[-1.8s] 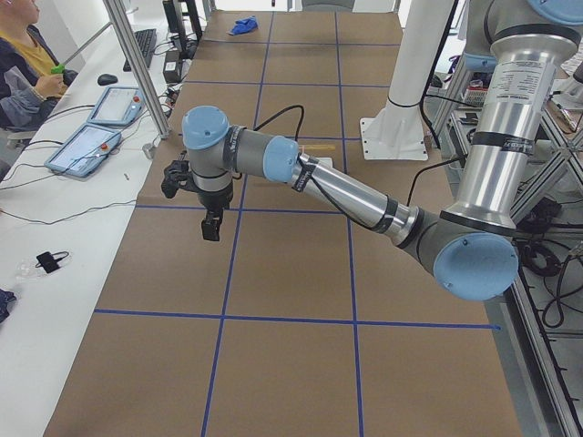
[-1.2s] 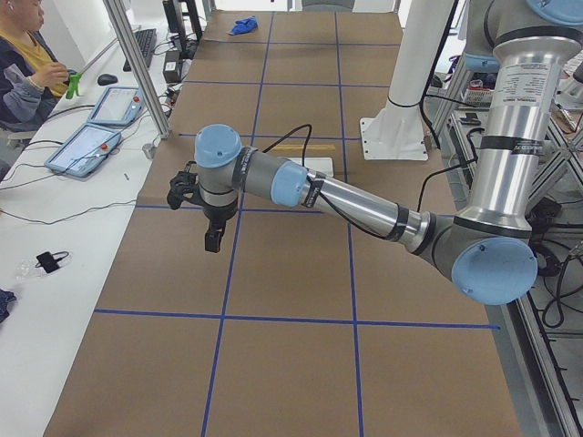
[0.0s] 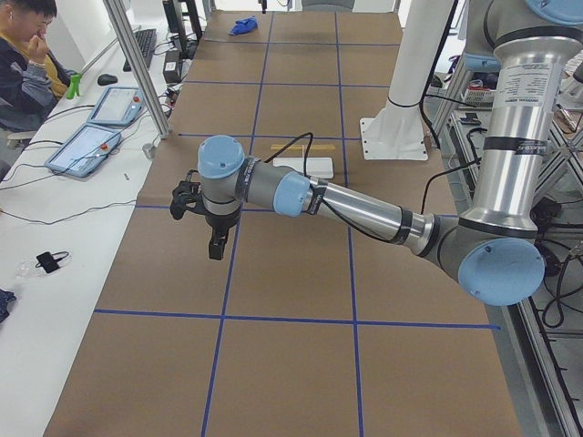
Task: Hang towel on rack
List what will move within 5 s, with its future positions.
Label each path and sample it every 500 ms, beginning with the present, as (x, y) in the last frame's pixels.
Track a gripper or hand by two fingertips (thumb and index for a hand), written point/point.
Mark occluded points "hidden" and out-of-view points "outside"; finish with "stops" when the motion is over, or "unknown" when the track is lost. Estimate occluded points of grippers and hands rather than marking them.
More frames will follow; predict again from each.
hand on the left: (36, 37)/(42, 35) (34, 35)/(41, 33) (33, 34)/(41, 32) (33, 33)/(41, 31) (33, 32)/(42, 30) (33, 32)/(42, 30) (35, 32)/(43, 31) (54, 41)/(62, 42) (55, 48)/(63, 49) (51, 54)/(60, 54) (47, 61)/(56, 60)
robot's left gripper: (219, 256)/(227, 226) (214, 265)/(223, 234) (211, 272)/(220, 242) (211, 273)/(220, 243) (211, 273)/(221, 243) (211, 274)/(221, 243) (212, 274)/(221, 244) (212, 275)/(222, 244) (211, 271)/(220, 241) (202, 242)/(209, 213) (197, 185)/(199, 158)
robot's right gripper: (263, 16)/(259, 7) (261, 28)/(255, 19) (257, 26)/(250, 18) (254, 27)/(246, 19) (255, 27)/(248, 21) (254, 25)/(252, 23) (250, 23)/(250, 23) (244, 11)/(244, 10) (241, 4)/(241, 4) (242, 6)/(242, 5) (245, 17)/(245, 17)

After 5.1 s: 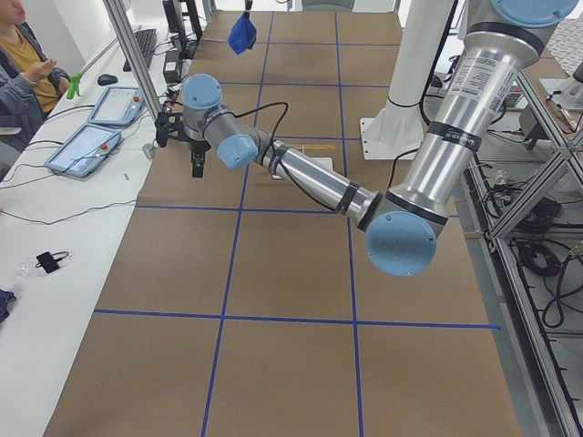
blue towel: (242, 35) (251, 42) (260, 49) (262, 52) (258, 51) (257, 49) (258, 48) (260, 48) (262, 51) (265, 54) (265, 73)
hand on the left: (46, 62)/(56, 61) (35, 97)/(41, 99) (24, 131)/(26, 138) (22, 145)/(23, 153) (32, 134)/(33, 141) (51, 105)/(56, 108) (53, 93)/(60, 96) (55, 86)/(63, 89) (54, 87)/(62, 90) (54, 89)/(62, 91) (54, 94)/(61, 97)
hand on the right: (62, 83)/(62, 94) (55, 86)/(57, 96) (47, 89)/(52, 97) (48, 89)/(54, 97) (56, 87)/(61, 96) (51, 89)/(57, 97) (51, 84)/(59, 91) stops
robot's left gripper: (198, 173)/(199, 146) (226, 132)/(219, 108) (249, 112)/(236, 90) (258, 109)/(245, 87) (265, 100)/(253, 79) (263, 91)/(252, 70) (264, 86)/(253, 66) (264, 80)/(254, 63) (263, 76)/(255, 63) (259, 68)/(259, 68) (259, 69)/(259, 68)
robot's right gripper: (247, 20)/(247, 20) (259, 30)/(259, 30) (266, 38)/(266, 38) (265, 39)/(265, 39) (262, 36)/(262, 36) (262, 32)/(262, 32) (263, 29)/(263, 29) (264, 29)/(264, 29) (266, 31)/(266, 31) (268, 31)/(268, 31) (271, 34)/(271, 36)

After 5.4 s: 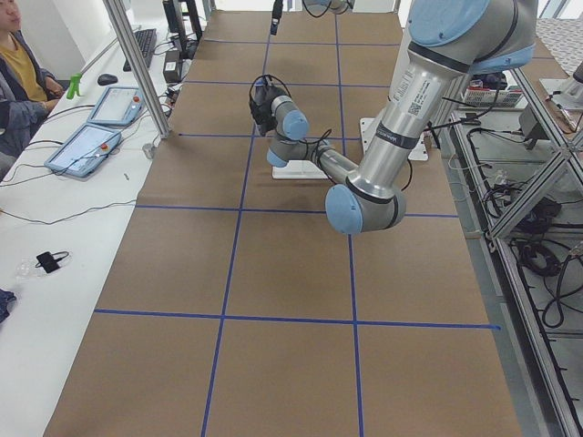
blue towel: (264, 96) (275, 112) (285, 128) (289, 136) (294, 143) (299, 145) (299, 147) (298, 150) stops
robot's left gripper: (264, 82)/(264, 82) (275, 95)/(275, 95) (286, 113)/(286, 113) (297, 127)/(297, 127) (299, 135)/(298, 134) (300, 143)/(300, 143) (301, 155)/(300, 150) (301, 169)/(297, 149) (275, 170)/(271, 148) (232, 192)/(233, 165) (201, 219)/(205, 190)
robot's right gripper: (272, 34)/(272, 37) (272, 36)/(271, 38) (269, 34)/(269, 36) (265, 31)/(267, 32) (260, 27)/(262, 28) (258, 26)/(260, 26) (258, 26)/(261, 26) (258, 26)/(261, 26) (256, 25)/(260, 25) (251, 16)/(255, 16) (246, 7)/(250, 5)

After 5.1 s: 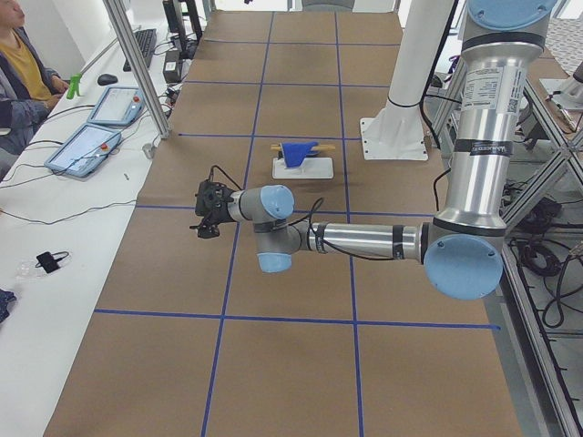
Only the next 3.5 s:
hand on the right: (60, 84)/(68, 87) (64, 81)/(72, 85) (69, 78)/(76, 82) (71, 77)/(78, 81) (68, 78)/(74, 83) (65, 80)/(71, 85) stops
robot's left gripper: (194, 225)/(199, 196) (172, 234)/(183, 210) (176, 234)/(189, 212) (213, 242)/(227, 218) (224, 247)/(238, 222) (228, 251)/(241, 225) (232, 248)/(244, 222) (226, 244)/(240, 218)
robot's right gripper: (245, 6)/(249, 4) (251, 6)/(255, 1) (258, 6)/outside (269, 4)/outside (274, 5)/outside (275, 10)/(272, 1) stops

